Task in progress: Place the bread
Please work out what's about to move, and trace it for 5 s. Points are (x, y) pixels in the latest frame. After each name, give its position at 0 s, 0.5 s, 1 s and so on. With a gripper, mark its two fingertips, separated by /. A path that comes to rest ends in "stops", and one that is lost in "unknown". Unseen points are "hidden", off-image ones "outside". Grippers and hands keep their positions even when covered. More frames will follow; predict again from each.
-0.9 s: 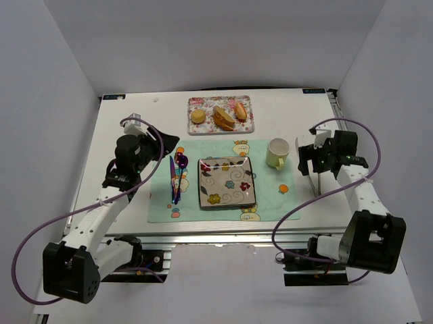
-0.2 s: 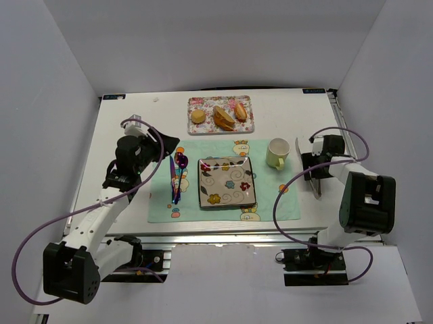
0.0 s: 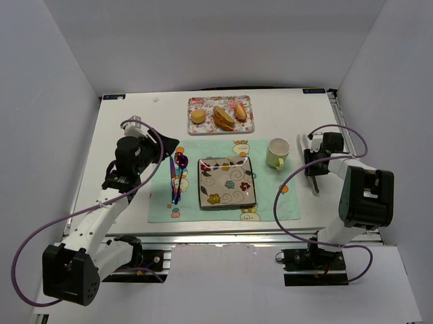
metal tongs: (308, 165) (304, 126) (265, 118) (238, 114) (238, 117) (238, 118) (252, 163) (256, 176) (248, 147) (241, 126) (238, 126)
bread slice: (224, 115) (224, 115) (224, 115) (224, 115) (224, 115) (222, 115) (229, 156) (233, 173) stops
robot's right gripper: (307, 173)/(313, 172) (304, 135)/(308, 133) (246, 119)/(250, 113) (241, 121)/(246, 115) (243, 124)/(246, 120) (243, 124)/(245, 121) (261, 179)/(262, 176) (259, 184)/(262, 174) (247, 142)/(250, 138) (243, 131)/(247, 126) (242, 133)/(246, 128)

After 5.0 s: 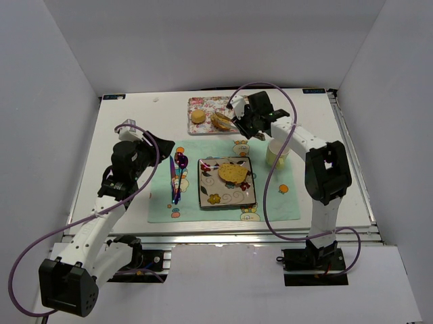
metal tongs: (238, 126) (239, 124) (239, 123) (239, 126) (238, 131) (244, 172) (248, 189) (245, 185) (293, 127) (315, 160) (312, 165)
bread slice: (221, 122) (224, 123) (223, 123) (224, 122) (221, 125) (217, 170) (219, 188) stops
robot's left gripper: (165, 146)/(173, 142) (165, 145)/(173, 141) (165, 145)/(173, 141) (165, 146)/(173, 141) (165, 146)/(173, 142) (165, 145)/(173, 141) (166, 147)/(174, 142) (166, 147)/(174, 142) (174, 143)/(174, 143) (189, 153)/(196, 151) (189, 155)/(196, 153)
robot's right gripper: (242, 133)/(246, 128) (241, 129)/(246, 124) (241, 130)/(246, 124) (242, 133)/(246, 130) (241, 130)/(243, 128) (252, 179)/(253, 176) (253, 195)/(255, 188) (249, 182)/(250, 175) (312, 134)/(314, 134) (309, 172)/(321, 173) (313, 163)/(333, 162)

